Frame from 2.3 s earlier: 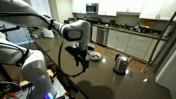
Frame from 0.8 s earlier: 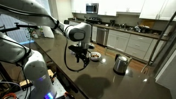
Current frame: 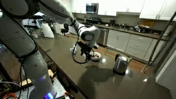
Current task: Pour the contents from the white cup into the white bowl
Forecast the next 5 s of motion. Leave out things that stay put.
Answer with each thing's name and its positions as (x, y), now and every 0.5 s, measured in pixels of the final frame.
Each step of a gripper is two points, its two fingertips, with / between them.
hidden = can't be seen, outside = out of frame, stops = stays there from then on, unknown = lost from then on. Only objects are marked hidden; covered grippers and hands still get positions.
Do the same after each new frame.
gripper: (86, 61)/(82, 56) (81, 58)/(77, 53) (81, 59)/(77, 53) (75, 56)/(73, 50) (74, 56)/(72, 50) (69, 54)/(68, 48) (67, 54)/(68, 47) (67, 55)/(70, 49) (67, 54)/(70, 49) (69, 56)/(72, 50) (72, 54)/(77, 50)

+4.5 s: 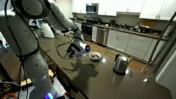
gripper: (69, 55)/(72, 50) (72, 54)/(76, 50) (74, 53)/(78, 50) (73, 53)/(78, 50) (72, 54)/(77, 52) (73, 54)/(78, 51) (73, 53)/(78, 51) (72, 54)/(77, 52) (73, 53)/(75, 52) stops

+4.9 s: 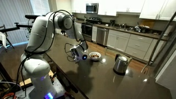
white cup: (73, 51) (74, 51) (74, 51) (74, 52) (74, 52) (75, 52) (75, 53) (76, 53) (76, 53) (77, 54) (79, 54)
gripper: (74, 53)/(75, 52) (74, 52)/(75, 52) (74, 51)/(75, 51) (74, 51)/(75, 51) (74, 51)/(75, 51) (75, 51)/(76, 51) (75, 51)/(76, 51) (75, 52)/(76, 52) (76, 52)/(77, 52) (77, 52)/(78, 52) (79, 52)/(79, 52)

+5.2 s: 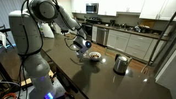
white cup: (79, 53) (80, 53) (82, 52) (83, 51) (84, 51) (84, 53) (87, 55) (87, 55) (87, 53) (88, 50) (90, 51)
gripper: (79, 52)/(80, 51) (80, 51)/(81, 50) (81, 51)/(82, 50) (83, 51)/(84, 50) (84, 51)/(85, 50) (84, 52)/(85, 51) (87, 54)/(88, 53) (87, 53)/(88, 53) (87, 51)/(88, 51) (88, 49)/(89, 48) (89, 50)/(90, 49)

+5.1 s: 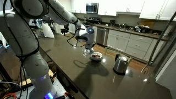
white cup: (90, 51) (95, 52) (99, 54) (99, 54) (97, 54) (98, 54) (99, 53) stops
gripper: (90, 50)/(91, 49) (94, 51)/(95, 50) (98, 52)/(99, 52) (98, 52)/(98, 52) (96, 53)/(97, 52) (97, 53)/(98, 52) (98, 52)/(98, 51) stops

